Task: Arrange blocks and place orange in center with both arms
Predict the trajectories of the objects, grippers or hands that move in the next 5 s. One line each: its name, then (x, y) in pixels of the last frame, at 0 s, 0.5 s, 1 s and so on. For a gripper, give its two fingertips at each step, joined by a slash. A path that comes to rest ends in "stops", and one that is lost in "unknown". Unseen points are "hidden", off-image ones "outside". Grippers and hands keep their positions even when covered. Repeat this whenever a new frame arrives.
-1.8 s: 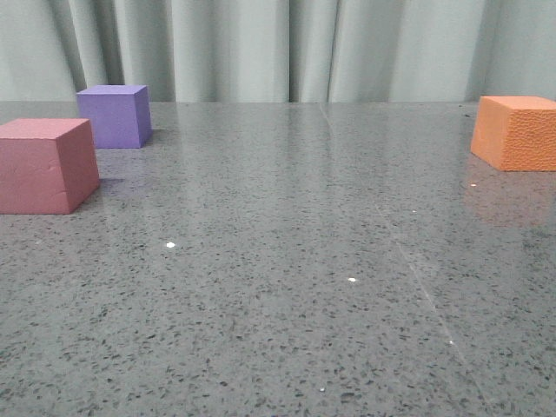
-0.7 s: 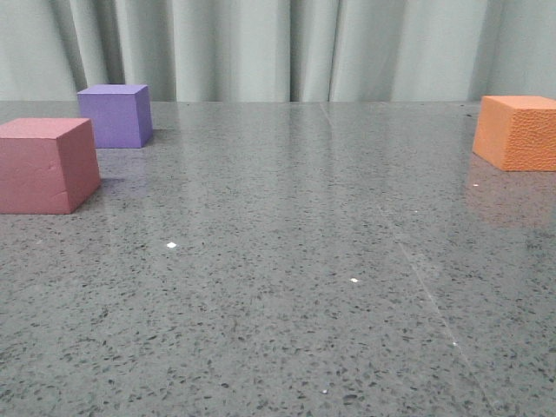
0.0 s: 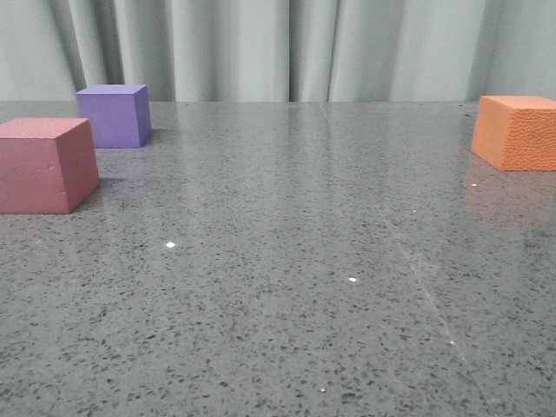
orange foam block: (520, 133) (520, 133) (520, 133) (520, 133) (520, 133) (515, 127) (397, 61) (277, 88) (261, 125) (258, 133) (258, 133)
robot's right gripper: outside outside outside (517, 13)/outside (489, 106)/(553, 110) (494, 126)/(541, 129) (378, 40)/(425, 50) (248, 86)/(295, 94) (239, 128)/(287, 130) (229, 133)/(293, 136) outside

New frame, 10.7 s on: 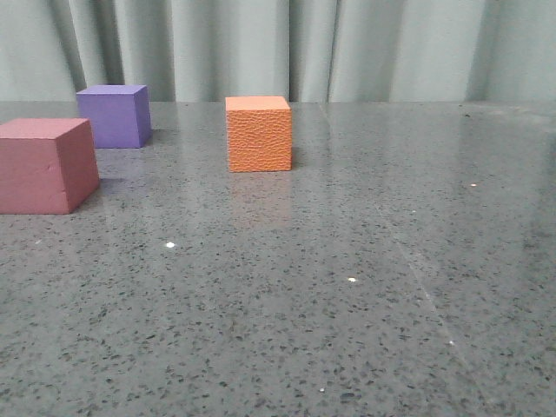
orange foam block: (258, 133) (258, 133) (258, 133) (258, 133) (258, 133) (258, 133) (258, 133) (258, 133) (256, 132) (239, 106) (166, 25)
robot's left gripper: outside outside outside outside outside (246, 45)/(312, 34) (228, 64)/(293, 55) (229, 105)/(293, 97) (233, 133)/(291, 128) (233, 106)/(274, 106) (156, 6)/(200, 12)

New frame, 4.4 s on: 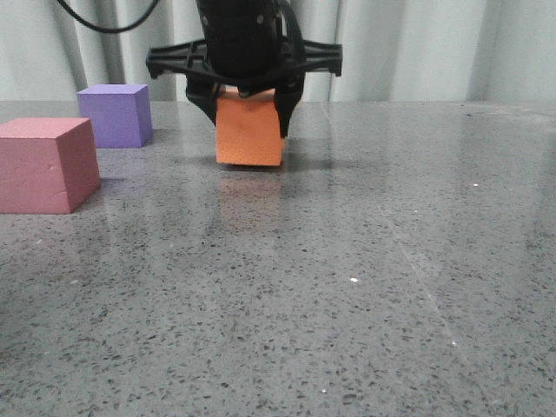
orange foam block: (250, 128) (193, 21) (58, 39) (78, 68) (84, 104) (88, 129) (88, 133) stops
robot's left gripper: (238, 125)/(278, 124) (181, 7)/(225, 12) (52, 27)/(99, 30) (67, 56)/(112, 56) (82, 100)/(125, 101) (81, 125)/(123, 126) (81, 126)/(123, 127) (73, 127)/(134, 130) (41, 71)/(119, 74) outside outside

